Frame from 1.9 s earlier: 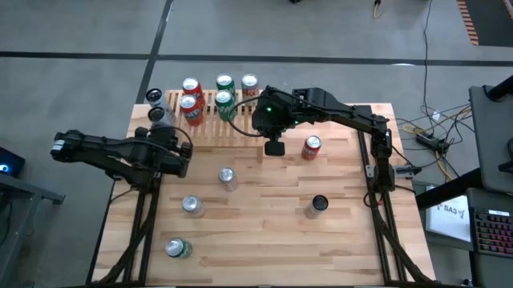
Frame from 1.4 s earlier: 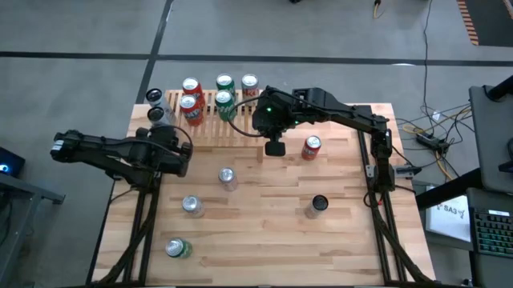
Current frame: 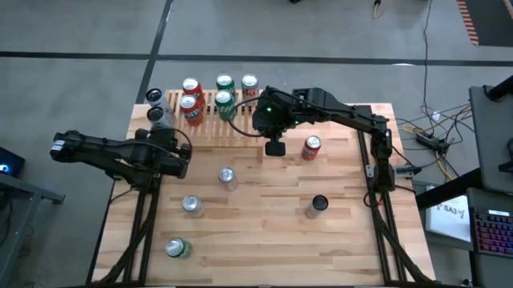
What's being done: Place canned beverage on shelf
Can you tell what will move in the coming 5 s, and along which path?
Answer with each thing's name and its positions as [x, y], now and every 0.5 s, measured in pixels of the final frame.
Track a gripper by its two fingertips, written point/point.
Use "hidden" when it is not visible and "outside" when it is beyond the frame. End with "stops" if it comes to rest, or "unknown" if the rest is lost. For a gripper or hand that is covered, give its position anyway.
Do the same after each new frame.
robot's left gripper: [174, 132]/[174, 132] [177, 135]/[177, 135] [191, 137]/[191, 137] [197, 156]/[197, 156] [176, 157]/[176, 157] [174, 153]/[174, 153] [179, 140]/[179, 140] [181, 142]/[181, 142] [173, 131]/[173, 131] [173, 130]/[173, 130] [171, 127]/[171, 127]
robot's right gripper: [259, 133]/[259, 132] [259, 134]/[259, 132] [252, 138]/[252, 137] [246, 151]/[246, 150] [248, 148]/[248, 147] stops

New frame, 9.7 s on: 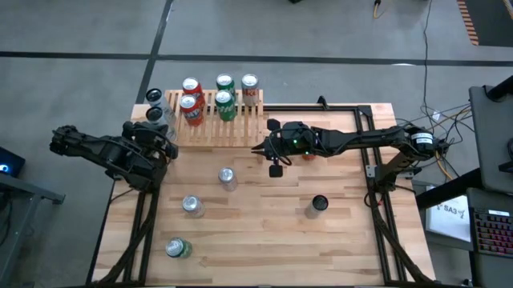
robot's left gripper: [167, 125]/[167, 125] [167, 125]/[167, 125] [170, 127]/[170, 127] [171, 126]/[171, 126] [169, 125]/[169, 125] [169, 126]/[169, 126] [168, 126]/[168, 126] [168, 128]/[168, 128] [168, 128]/[168, 128] [170, 132]/[170, 132] [184, 145]/[184, 145]

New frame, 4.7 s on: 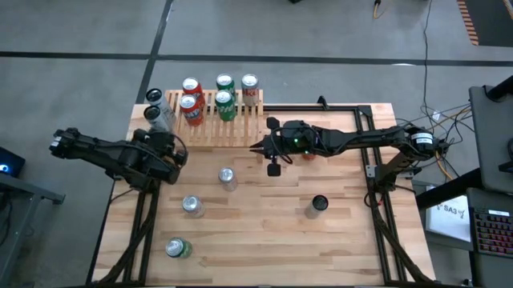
robot's left gripper: [174, 135]/[174, 135] [197, 159]/[197, 159] [205, 188]/[205, 188] [200, 182]/[200, 182] [194, 175]/[194, 175] stops
robot's right gripper: [249, 150]/[249, 149] [243, 158]/[243, 157] [243, 175]/[243, 174] [235, 174]/[236, 173] [223, 181]/[223, 180] [220, 179]/[221, 178] [217, 177]/[219, 172] [221, 184]/[229, 166] [224, 182]/[232, 164] [224, 182]/[232, 165] [226, 183]/[231, 170]

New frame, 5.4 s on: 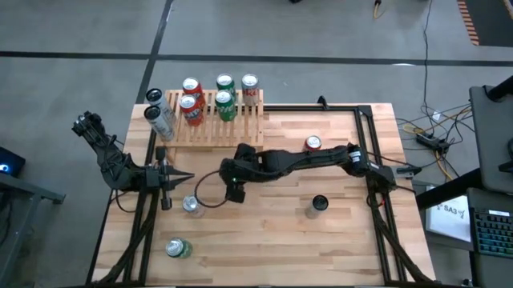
silver Diet Coke can: hidden [237, 152] [243, 134] [249, 118] [248, 114] [248, 112] stops
robot's right gripper: [226, 181]/[231, 165] [237, 162]/[238, 145] [244, 142]/[243, 126] [249, 124]/[247, 109] [247, 119]/[246, 104] [248, 117]/[248, 102] [247, 118]/[248, 101] [247, 113]/[250, 96] [245, 106]/[250, 89] [250, 131]/[256, 118] [255, 140]/[257, 136]

